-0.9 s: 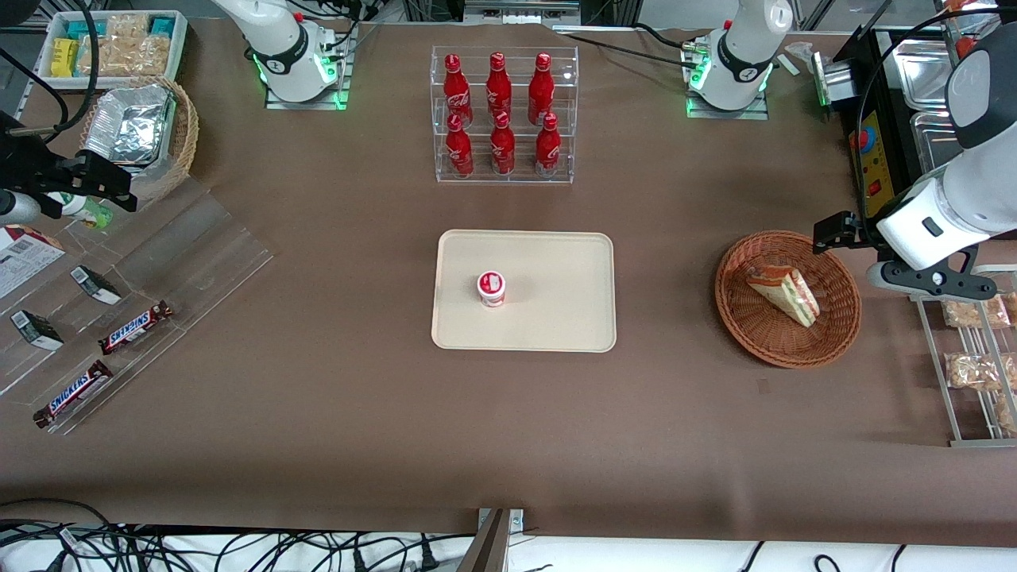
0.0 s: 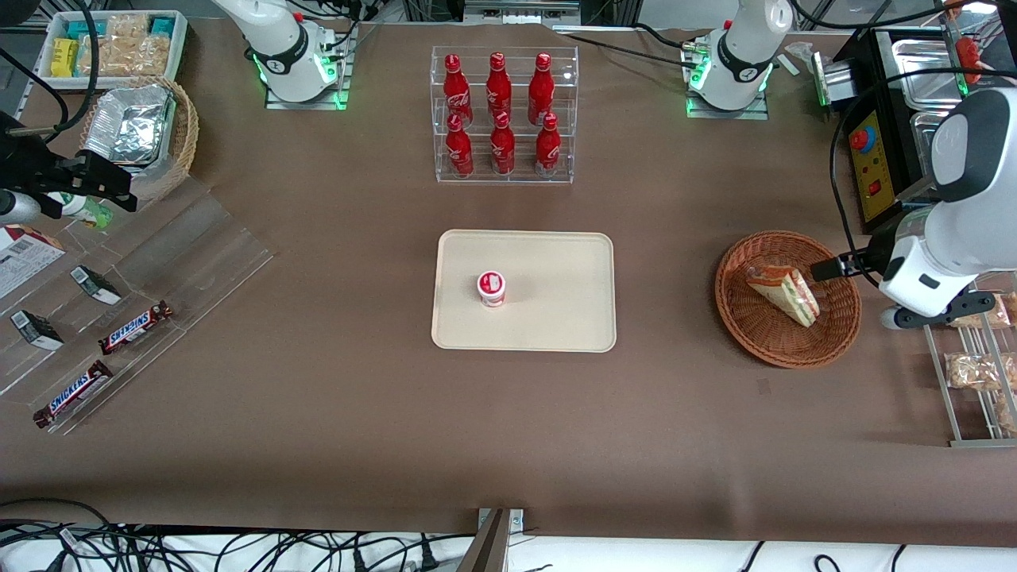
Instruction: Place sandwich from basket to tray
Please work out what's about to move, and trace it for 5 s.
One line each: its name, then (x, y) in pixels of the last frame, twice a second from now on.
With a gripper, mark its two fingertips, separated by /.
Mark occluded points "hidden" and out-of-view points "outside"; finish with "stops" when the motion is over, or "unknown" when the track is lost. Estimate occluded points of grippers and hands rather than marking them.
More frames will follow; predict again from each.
wrapped triangular sandwich: (785, 294) (785, 294) (785, 294) (785, 294) (785, 294) (785, 294) (790, 297) (783, 295) (709, 281) (634, 280) (611, 282)
gripper: (815, 273)/(869, 261) (818, 307)/(858, 277) (794, 309)/(820, 277) (779, 297)/(804, 266) (774, 297)/(799, 265) (776, 290)/(788, 275) (777, 293)/(790, 278) (775, 281)/(793, 268) (694, 257)/(716, 249) (611, 254)/(633, 251) (576, 265)/(596, 262)

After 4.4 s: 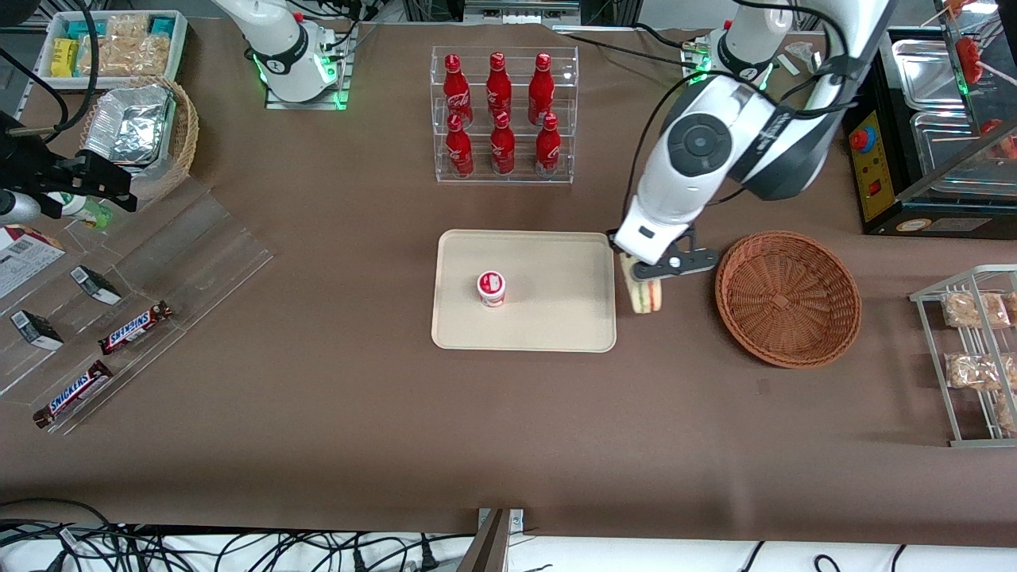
wrapped triangular sandwich: (640, 280) (617, 282) (593, 284) (570, 286) stops
gripper: (625, 253)/(647, 249) (579, 261)/(600, 259) (565, 267)/(585, 265) (557, 265)/(577, 263) (558, 268)/(578, 266) (553, 269)/(577, 267) (545, 275)/(588, 269) (576, 295)/(622, 281) (615, 302)/(664, 288) (675, 296)/(729, 289) (760, 283)/(817, 286)

